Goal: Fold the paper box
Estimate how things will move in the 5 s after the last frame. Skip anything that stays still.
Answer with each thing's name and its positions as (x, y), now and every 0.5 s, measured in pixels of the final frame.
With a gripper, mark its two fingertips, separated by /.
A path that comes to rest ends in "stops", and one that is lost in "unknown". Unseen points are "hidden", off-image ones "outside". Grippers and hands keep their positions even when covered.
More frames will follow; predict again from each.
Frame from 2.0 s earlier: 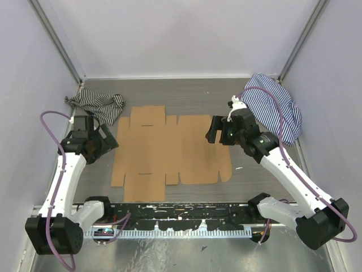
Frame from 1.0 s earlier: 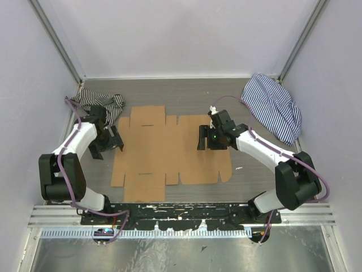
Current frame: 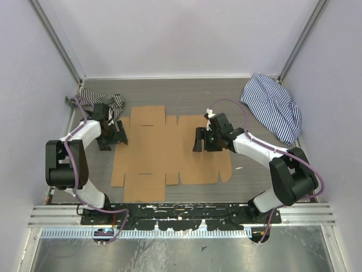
brown cardboard box blank: (167, 152) (166, 151) (164, 148) (165, 148) (165, 148) (165, 148) (165, 148) (165, 148) (175, 150) (186, 152) (189, 152)
robot's left gripper: (111, 149)/(126, 143) (113, 150)/(127, 145) (113, 150)/(123, 147) (128, 147)/(134, 145) (106, 153)/(123, 148) (109, 152)/(125, 148) (114, 151)/(127, 148) (112, 152)/(127, 148) (109, 163)/(124, 154) (116, 163)/(129, 155) (131, 169)/(144, 161)
robot's right gripper: (194, 150)/(207, 150) (194, 152)/(206, 153) (192, 147)/(203, 148) (193, 146)/(203, 147) (193, 146)/(204, 147) (193, 147)/(204, 147) (193, 147)/(204, 147) (193, 147)/(204, 147) (201, 141)/(209, 143) (220, 151)/(228, 154) (219, 143)/(229, 145)

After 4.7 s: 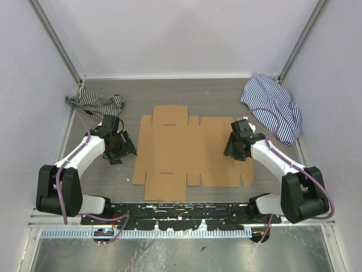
brown cardboard box blank: (189, 152) (189, 152) (190, 152) (191, 152) (192, 151) (193, 150) (195, 148) (199, 145) (204, 143) (203, 147) (203, 147)
robot's left gripper: (122, 162)/(136, 154) (127, 176)/(141, 167) (127, 187)/(140, 178) (133, 182)/(143, 174) (135, 177)/(141, 171) (136, 171)/(142, 165) (136, 169)/(143, 163) (143, 159)/(143, 159) (151, 151)/(151, 151) (147, 153)/(147, 153) (144, 180)/(155, 173)
robot's right gripper: (226, 155)/(235, 158) (212, 144)/(221, 146) (211, 148)/(221, 149) (210, 156)/(219, 157) (209, 156)/(218, 157) (207, 157)/(216, 158) (204, 159)/(212, 160) (197, 158)/(204, 158) (183, 142)/(193, 141) (169, 125)/(183, 125) (183, 147)/(196, 147)

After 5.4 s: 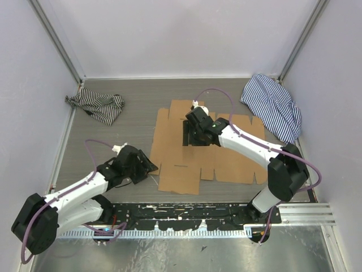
brown cardboard box blank: (203, 147) (203, 147) (203, 147) (204, 144) (199, 150) (194, 150) (190, 146) (187, 142) (187, 138) (188, 143) (186, 142)
robot's left gripper: (147, 176)/(157, 168) (148, 173)/(155, 166) (149, 169)/(153, 165) (154, 159)/(154, 159) (146, 150)/(146, 150) (142, 146)/(142, 146) (148, 148)/(148, 148) (138, 142)/(147, 145) (123, 138)/(143, 141) (147, 143)/(164, 154) (154, 140)/(170, 154)
robot's right gripper: (184, 143)/(197, 143) (186, 143)/(198, 143) (186, 143)/(199, 143) (185, 142)/(199, 142) (165, 123)/(179, 125) (153, 117)/(167, 121) (156, 122)/(166, 125) (159, 122)/(159, 122) (170, 125)/(170, 125) (170, 126)/(170, 126) (168, 129)/(168, 129)

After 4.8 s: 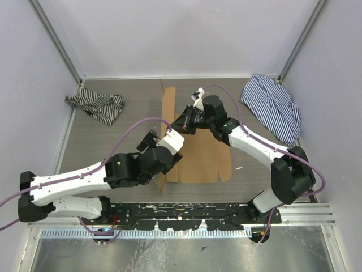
brown cardboard box blank: (186, 142) (186, 142) (186, 144) (187, 145) (187, 147) (188, 149) (189, 151) (190, 152) (190, 153) (189, 152) (188, 148)
robot's left gripper: (153, 141)/(169, 155) (152, 139)/(168, 151) (162, 145)/(163, 145) (146, 141)/(163, 150) (122, 134)/(145, 135) (128, 111)/(148, 107) (148, 97)/(166, 96) (166, 99)/(180, 98) (169, 108)/(176, 109) (165, 110)/(176, 111) (149, 100)/(165, 102)
robot's right gripper: (168, 128)/(168, 128) (167, 129)/(167, 129) (168, 126)/(168, 126) (167, 128)/(167, 128) (169, 132)/(169, 132) (169, 141)/(169, 141) (168, 141)/(168, 142) (169, 142)/(169, 142) (169, 142)/(169, 142) (169, 142)/(169, 142) (167, 133)/(167, 133)

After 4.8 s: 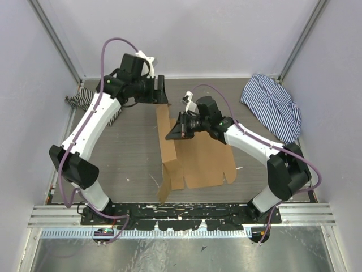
brown cardboard box blank: (188, 150) (189, 146) (189, 146) (192, 146) (194, 146) (193, 144) (202, 144) (183, 153) (174, 158) (169, 159) (170, 155)
robot's left gripper: (153, 101)/(167, 102) (150, 109)/(165, 112) (154, 107)/(168, 110) (157, 108)/(170, 110) (157, 112)/(166, 114) (158, 114)/(162, 115) (159, 117)/(159, 117) (150, 111)/(150, 111) (142, 110)/(142, 110) (154, 110)/(154, 110) (155, 105)/(155, 105)
robot's right gripper: (167, 137)/(168, 137) (166, 131)/(167, 131) (164, 132)/(164, 132) (162, 134)/(163, 134) (162, 136)/(163, 136) (162, 136)/(162, 136) (160, 136)/(164, 137) (175, 125)/(184, 127) (186, 110)/(190, 113) (176, 105)/(177, 106) (184, 125)/(185, 125)

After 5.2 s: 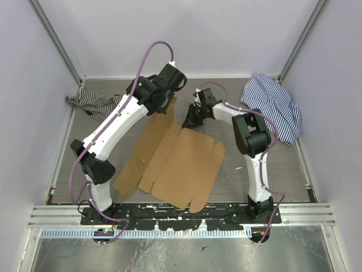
robot's left gripper: (156, 107)/(156, 107) (158, 107)/(158, 107) (157, 107)/(157, 107) (161, 111)/(161, 111) (163, 111)/(163, 111) (162, 111)/(162, 111) (165, 113)/(165, 113) (163, 112)/(163, 112) (164, 116)/(164, 116) (158, 114)/(158, 114) (153, 112)/(153, 112)
robot's right gripper: (183, 127)/(184, 127) (181, 120)/(183, 120) (178, 121)/(179, 122) (180, 128)/(181, 129) (178, 118)/(180, 119) (178, 122)/(179, 122) (181, 127)/(182, 127) (178, 118)/(179, 119) (179, 127)/(180, 128) (175, 118)/(182, 122) (175, 117)/(178, 121)

